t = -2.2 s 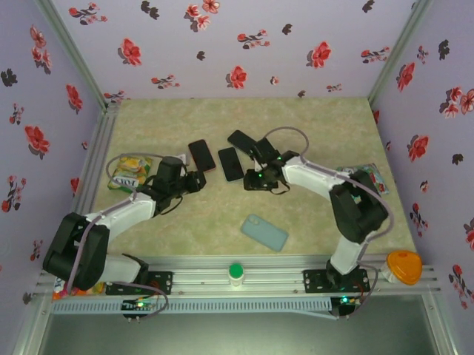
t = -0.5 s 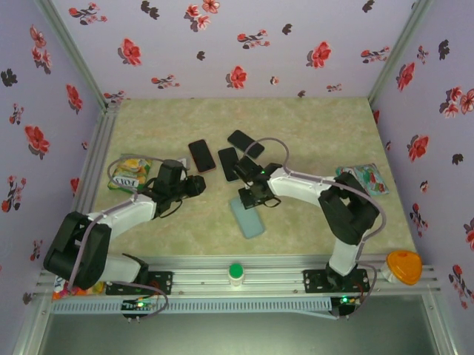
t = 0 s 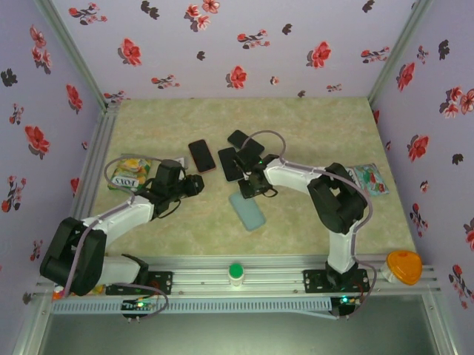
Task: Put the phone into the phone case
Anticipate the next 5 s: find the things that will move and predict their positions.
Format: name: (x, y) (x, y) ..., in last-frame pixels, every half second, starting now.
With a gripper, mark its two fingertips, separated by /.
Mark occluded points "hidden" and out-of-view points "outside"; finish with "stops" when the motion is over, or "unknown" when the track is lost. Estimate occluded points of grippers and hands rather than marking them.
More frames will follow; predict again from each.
bare black phone: (246, 144) (246, 144) (246, 144) (246, 144) (247, 143) (253, 143) (259, 150) (265, 158) (270, 166) (271, 167) (266, 175)
robot's left gripper: (195, 182)/(201, 181) (194, 181)/(200, 179) (189, 178)/(195, 176) (188, 179)/(195, 177) (187, 179)/(194, 176) (187, 179)/(194, 176) (187, 181)/(193, 179) (186, 180)/(192, 178) (186, 180)/(192, 178) (188, 181)/(195, 179) (202, 165)/(209, 163)
robot's right gripper: (248, 192)/(256, 189) (248, 147)/(267, 143) (241, 155)/(260, 147) (242, 152)/(261, 142) (243, 149)/(260, 140) (249, 149)/(262, 143) (263, 168)/(279, 163) (261, 167)/(279, 160) (260, 166)/(278, 160) (261, 168)/(276, 162) (258, 170)/(272, 164)

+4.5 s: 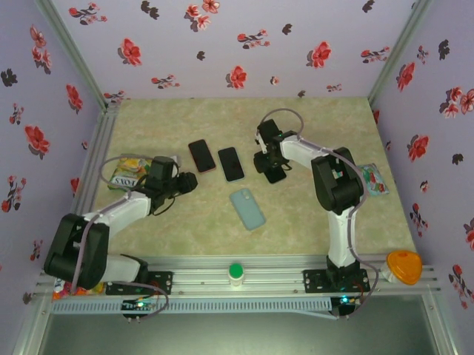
bare black phone: (271, 167) (266, 175) (260, 183) (258, 187) (258, 187) (258, 188) (257, 188) (257, 187) (256, 187) (253, 182) (249, 173)
robot's left gripper: (188, 182)/(194, 179) (201, 165)/(208, 163) (222, 155)/(229, 154) (232, 168)/(238, 166) (238, 173)/(242, 170) (241, 177)/(245, 174) (244, 178)/(247, 176) (246, 178)/(248, 177) (248, 176)/(248, 176) (245, 170)/(246, 169) (240, 165)/(241, 165)
robot's right gripper: (261, 167)/(276, 162) (258, 170)/(272, 164) (247, 184)/(260, 175) (247, 188)/(261, 179) (246, 189)/(259, 180) (246, 189)/(259, 180) (246, 189)/(259, 180) (246, 189)/(260, 180) (247, 189)/(261, 179) (250, 187)/(272, 176) (269, 181)/(290, 182)

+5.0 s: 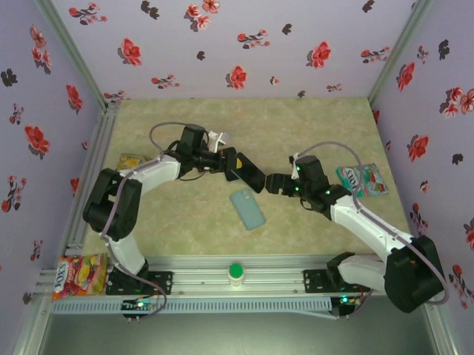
robot's right gripper: (269, 181)/(290, 183) (266, 185)/(279, 193) (260, 181)/(268, 187) (260, 179)/(264, 183) (265, 182)/(268, 185) (264, 184)/(267, 186) (263, 186)/(264, 187) (264, 187)/(265, 188) (258, 188)/(263, 191) (258, 185)/(263, 189) (260, 183)/(263, 186)

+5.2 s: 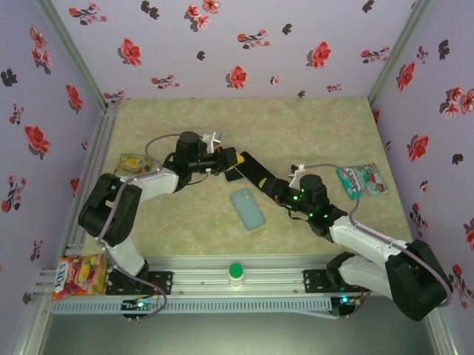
bare black phone: (255, 172) (257, 172) (259, 172) (256, 180) (249, 189) (247, 194) (254, 198) (257, 206) (255, 208) (253, 207) (251, 208)
robot's left gripper: (242, 162)/(243, 161) (243, 161)/(244, 161) (246, 162)/(249, 160) (245, 169)/(249, 166) (241, 171)/(246, 167) (234, 173)/(239, 169) (226, 174)/(232, 171) (222, 181)/(228, 179) (224, 183)/(230, 182) stops
robot's right gripper: (260, 182)/(264, 186) (263, 182)/(263, 183) (267, 179)/(268, 180) (264, 186)/(265, 187) (257, 198)/(258, 199) (258, 200)/(258, 201) (264, 208)/(265, 209) (264, 217)/(265, 218) (262, 215)/(263, 216) (260, 214)/(261, 215) (255, 215)/(256, 216)

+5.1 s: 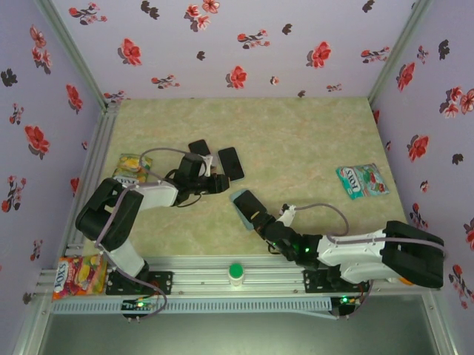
bare black phone: (250, 208) (250, 208) (254, 205) (253, 201) (248, 198) (246, 200) stops
robot's right gripper: (255, 215)/(255, 216) (254, 215)/(254, 216) (261, 211)/(261, 212) (258, 207)/(259, 208) (250, 204)/(251, 206) (251, 208)/(251, 210) (250, 209)/(251, 211) (249, 209)/(250, 211) (251, 216)/(254, 219) stops

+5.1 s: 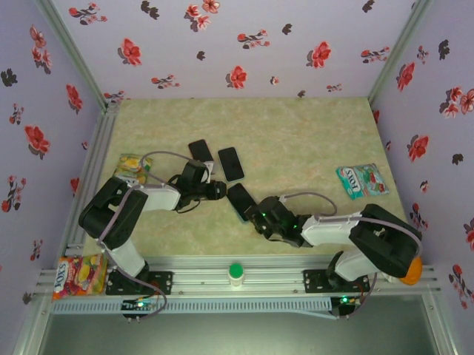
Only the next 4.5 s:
robot's left gripper: (218, 189)/(226, 189) (218, 189)/(226, 189) (218, 189)/(226, 189) (218, 189)/(226, 189) (217, 189)/(225, 189) (214, 192)/(222, 191) (215, 199)/(221, 199) (219, 202)/(225, 202) (221, 202)/(226, 202) (226, 203)/(231, 203)
robot's right gripper: (248, 213)/(251, 219) (244, 211)/(250, 219) (242, 210)/(249, 219) (241, 212)/(250, 221) (241, 213)/(251, 223) (244, 211)/(254, 221) (259, 207)/(264, 213) (257, 210)/(261, 214) (255, 210)/(258, 213) (254, 209)/(257, 212)

